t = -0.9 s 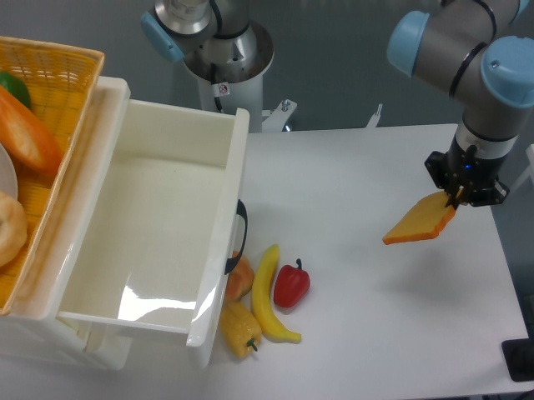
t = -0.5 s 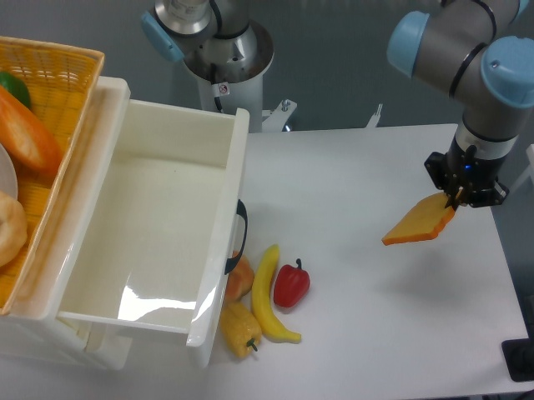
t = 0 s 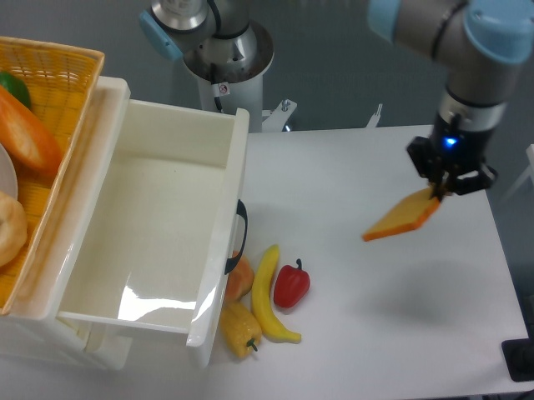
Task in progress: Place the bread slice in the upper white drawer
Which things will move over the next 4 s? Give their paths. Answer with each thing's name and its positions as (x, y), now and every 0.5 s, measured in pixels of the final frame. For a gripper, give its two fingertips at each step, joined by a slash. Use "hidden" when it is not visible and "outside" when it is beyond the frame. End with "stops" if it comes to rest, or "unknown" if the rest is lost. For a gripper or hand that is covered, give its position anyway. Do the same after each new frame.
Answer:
orange-brown bread slice: (405, 215) (335, 205) (245, 190) (174, 188) (173, 225) (172, 263) (172, 284) stops
gripper: (449, 203)/(449, 203) (365, 188)/(365, 188) (260, 161)/(260, 161) (205, 166)/(201, 163) (216, 179)/(174, 152) (252, 179)/(203, 153) (379, 207)/(325, 187) (445, 222)/(395, 201) (451, 238)/(406, 215)

